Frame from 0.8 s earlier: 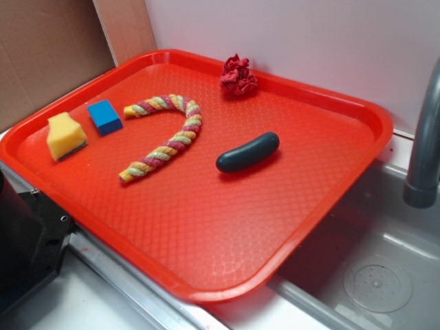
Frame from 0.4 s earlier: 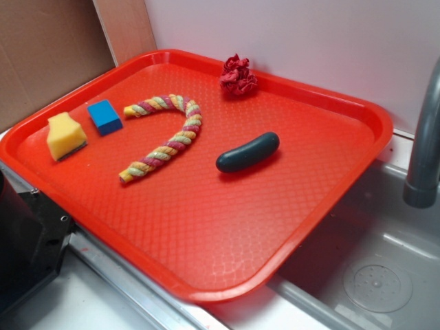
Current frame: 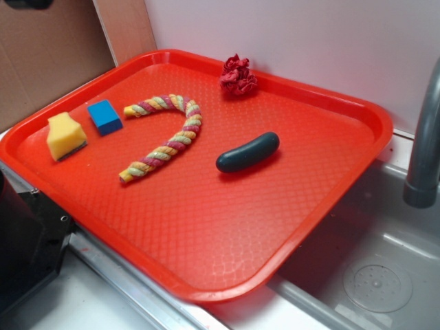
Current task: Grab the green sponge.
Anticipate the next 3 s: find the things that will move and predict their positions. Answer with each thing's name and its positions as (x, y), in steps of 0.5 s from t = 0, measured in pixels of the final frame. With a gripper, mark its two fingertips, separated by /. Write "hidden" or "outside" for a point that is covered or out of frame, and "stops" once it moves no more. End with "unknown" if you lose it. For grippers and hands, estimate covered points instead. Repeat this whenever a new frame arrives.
robot's right gripper: outside/(42, 6) (13, 44)/(71, 31) (9, 89)/(68, 74) (25, 127)/(80, 116) (50, 143)/(99, 132) (64, 142)/(96, 134) (75, 124)/(103, 121)

